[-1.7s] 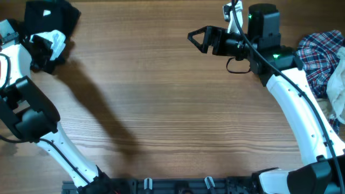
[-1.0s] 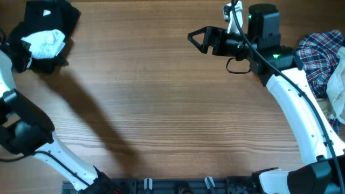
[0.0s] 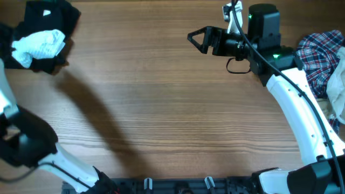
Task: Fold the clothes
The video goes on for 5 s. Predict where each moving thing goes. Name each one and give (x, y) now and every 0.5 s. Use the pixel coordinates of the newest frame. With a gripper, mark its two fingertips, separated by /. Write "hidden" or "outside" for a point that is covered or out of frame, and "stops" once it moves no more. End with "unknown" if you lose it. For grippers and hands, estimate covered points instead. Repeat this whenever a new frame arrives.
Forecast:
robot's left gripper: (8, 35)/(8, 35) (36, 61)/(36, 61) (14, 34)/(14, 34) (41, 59)/(41, 59) (25, 43)/(25, 43) (54, 46)/(54, 46) (41, 44)/(41, 44) (25, 50)/(25, 50) (30, 63)/(30, 63) (3, 55)/(4, 53) (13, 57)/(14, 55)

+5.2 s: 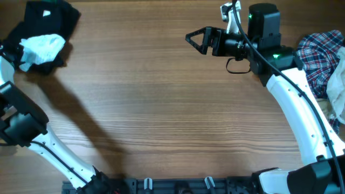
robot's left gripper: (18, 54)/(19, 51) (22, 44)/(22, 44) (32, 38)/(32, 38) (47, 50)/(48, 49) (40, 44)/(41, 42) (30, 27)/(34, 21) (84, 27)/(102, 23) (113, 37)/(139, 39) (116, 42)/(141, 43) stops
robot's right gripper: (188, 38)/(204, 40) (188, 38)/(204, 40) (188, 38)/(204, 40) (187, 38)/(204, 40) (187, 38)/(204, 40) (196, 34)/(213, 38) (234, 44)/(257, 56) (289, 48)/(310, 68) (288, 60)/(307, 80) (252, 58)/(276, 72) (234, 72)/(260, 78)

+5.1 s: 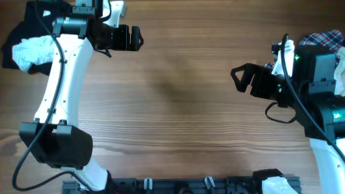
robot's left gripper: (116, 42)/(141, 43) (116, 42)/(141, 43) (115, 42)/(141, 43) (115, 42)/(141, 43) (115, 42)/(141, 43) (115, 42)/(141, 43) (115, 42)/(141, 43) (111, 56)/(138, 57) (109, 104)/(135, 111) (99, 103)/(127, 108) (93, 95)/(124, 102)
robot's right gripper: (234, 72)/(261, 78) (238, 61)/(267, 57) (226, 95)/(253, 80) (226, 105)/(253, 92) (225, 110)/(252, 97) stops

